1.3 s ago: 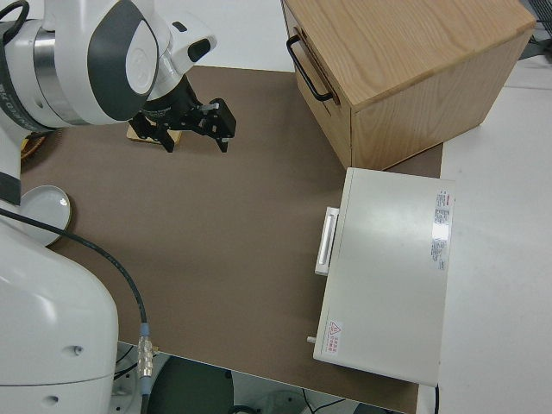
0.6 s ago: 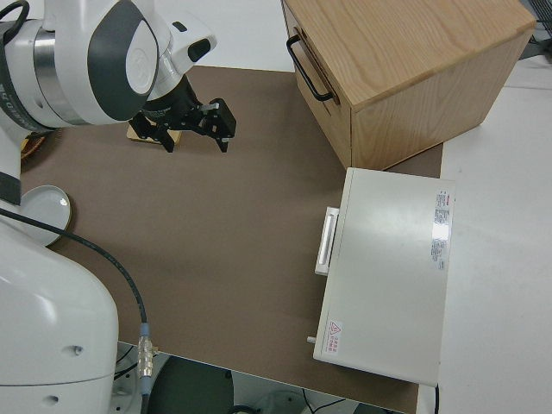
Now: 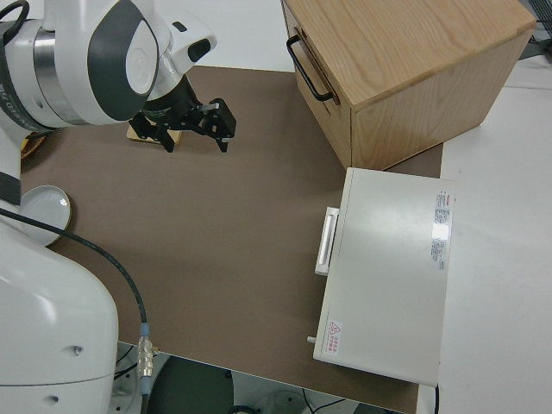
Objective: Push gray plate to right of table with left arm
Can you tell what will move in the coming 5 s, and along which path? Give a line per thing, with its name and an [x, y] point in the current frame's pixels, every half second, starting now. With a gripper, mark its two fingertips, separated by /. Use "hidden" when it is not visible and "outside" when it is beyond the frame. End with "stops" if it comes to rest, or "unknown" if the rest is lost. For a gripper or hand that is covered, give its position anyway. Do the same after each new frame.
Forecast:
gray plate: [41, 216] [41, 216] [41, 216] [41, 216] [41, 216] [42, 219] [44, 221] [70, 225] [99, 229] [126, 236] [149, 242]
left gripper: outside outside outside [14, 210]/[4, 221] [17, 213]/[12, 221] [20, 215]/[17, 221] [23, 216]/[20, 222] [47, 221]/[44, 226] [74, 227]/[72, 231] [101, 236]/[98, 240] [123, 243]/[121, 247]

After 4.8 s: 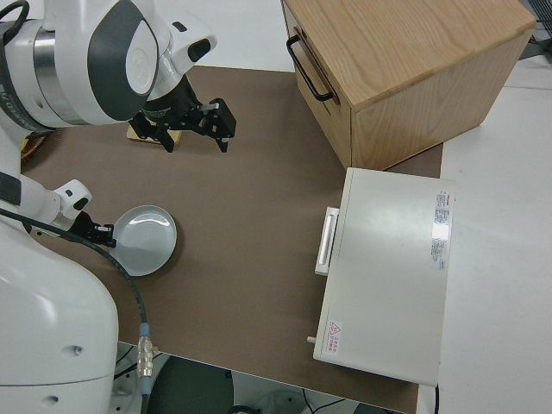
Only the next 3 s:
gray plate: [142, 241] [160, 244] [175, 247] stops
left gripper: [116, 241]/[114, 246] [133, 246]/[131, 250] [148, 249]/[144, 253] [148, 248]/[130, 251] [141, 242]/[111, 245] [88, 210]/[57, 210] [34, 177]/[3, 176]

